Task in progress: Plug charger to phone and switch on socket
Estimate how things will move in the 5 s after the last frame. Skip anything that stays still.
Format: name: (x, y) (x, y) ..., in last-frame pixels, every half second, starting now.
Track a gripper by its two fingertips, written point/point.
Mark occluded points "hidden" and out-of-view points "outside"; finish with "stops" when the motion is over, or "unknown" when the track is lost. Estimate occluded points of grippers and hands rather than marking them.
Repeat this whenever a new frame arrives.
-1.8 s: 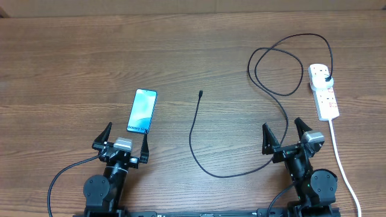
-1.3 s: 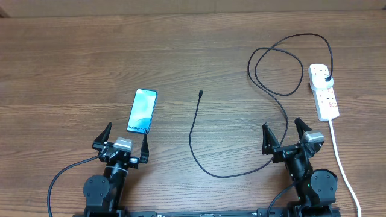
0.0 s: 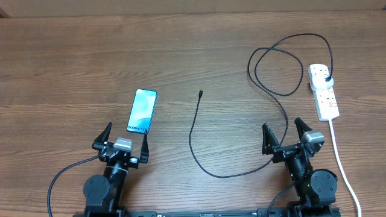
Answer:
robot's left gripper: (112, 124)/(145, 131) (112, 124)/(145, 131) (114, 124)/(147, 132) (111, 122)/(145, 130) (118, 108)/(151, 119) (125, 96)/(155, 106) (133, 96)/(161, 103) (121, 99)/(151, 102) (121, 100)/(153, 102) (121, 88)/(153, 88) (129, 98)/(158, 99)

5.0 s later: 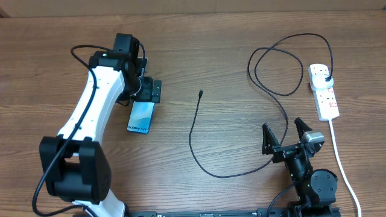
robot's left gripper: (129, 98)/(158, 99) (133, 100)/(159, 103) (132, 105)/(157, 109) (129, 108)/(154, 112) (133, 111)/(154, 113) (133, 112)/(155, 111) (135, 113)/(157, 110) (134, 117)/(160, 111) (135, 116)/(158, 111) (136, 115)/(156, 112) (138, 115)/(158, 111)

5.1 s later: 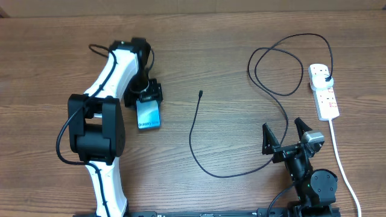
Galaxy phone with blue screen: (147, 107) (166, 104) (180, 101) (183, 100) (185, 99) (186, 96) (187, 95) (187, 95) (186, 95) (179, 97) (166, 105)
robot's left gripper: (138, 109)/(158, 105) (156, 105)/(174, 98) (176, 105)/(190, 91) (178, 107)/(192, 91) (183, 107)/(194, 87) (185, 105)/(194, 84) (185, 105)/(194, 84) (186, 105)/(194, 84) (185, 105)/(194, 84) (176, 107)/(186, 87) (158, 116)/(169, 100)

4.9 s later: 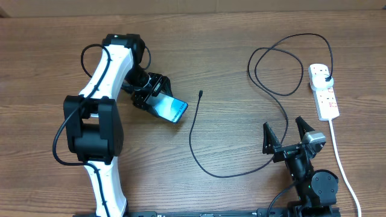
Galaxy phone with blue screen: (165, 105) (170, 103) (175, 101) (178, 99) (178, 99) (180, 100) (183, 100) (186, 100) (189, 101) (191, 101) (193, 102)
robot's left gripper: (160, 115)/(171, 98) (162, 116)/(174, 100) (164, 105)/(177, 89) (168, 105)/(181, 89) (168, 105)/(181, 89) (170, 106)/(183, 90) (172, 106)/(185, 91) (178, 107)/(190, 91) (182, 108)/(194, 91) (183, 108)/(195, 90) (187, 109)/(198, 92)
robot's right gripper: (266, 124)/(297, 118) (255, 131)/(279, 121) (239, 119)/(256, 108) (224, 107)/(233, 108) (215, 105)/(226, 111) (212, 102)/(224, 109) (210, 103)/(221, 110) (203, 105)/(213, 113) (203, 104)/(214, 112) (201, 104)/(211, 112) (199, 104)/(207, 110)

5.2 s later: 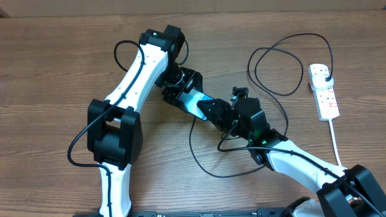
Galaxy phone with blue screen: (194, 102) (196, 102) (197, 102) (199, 102) (214, 93) (229, 84) (238, 74) (245, 65) (247, 62) (246, 62) (244, 61)
robot's left gripper: (189, 110)/(201, 93) (190, 110)/(202, 93) (190, 111)/(202, 93) (190, 111)/(203, 92) (190, 112)/(206, 88) (205, 86)/(223, 72) (222, 66)/(235, 55) (232, 56)/(241, 45) (238, 56)/(244, 47) stops
robot's right gripper: (200, 104)/(206, 110) (200, 106)/(204, 109) (202, 106)/(204, 108) (203, 107)/(203, 107) (210, 104)/(210, 104) (233, 93)/(233, 93) (246, 79)/(246, 79) (252, 72)/(252, 72) (248, 69)/(248, 69) (246, 70)/(246, 70) (244, 70)/(244, 70)

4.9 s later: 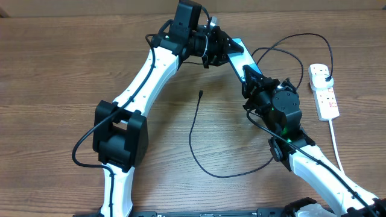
Galaxy phone with blue screen: (244, 61) (243, 60) (241, 62) (237, 63) (221, 63) (188, 57) (169, 51) (145, 48) (153, 50) (159, 53) (158, 54)
robot's left gripper: (239, 54)/(243, 48) (241, 53)/(242, 51) (240, 54)/(240, 54) (239, 54)/(239, 54) (222, 59)/(222, 59) (191, 50)/(191, 50) (169, 42)/(169, 42) (146, 40)/(147, 40) (153, 43)/(153, 42) (159, 46)/(159, 45) (159, 47)/(159, 47)
robot's right gripper: (244, 70)/(244, 70) (244, 69)/(244, 69) (244, 69)/(242, 72) (243, 69)/(239, 77) (239, 81)/(240, 92) (228, 94)/(235, 101) (214, 81)/(224, 86) (197, 92)/(204, 95) (197, 98)/(203, 100) (198, 99)/(198, 99) (196, 96)/(196, 96)

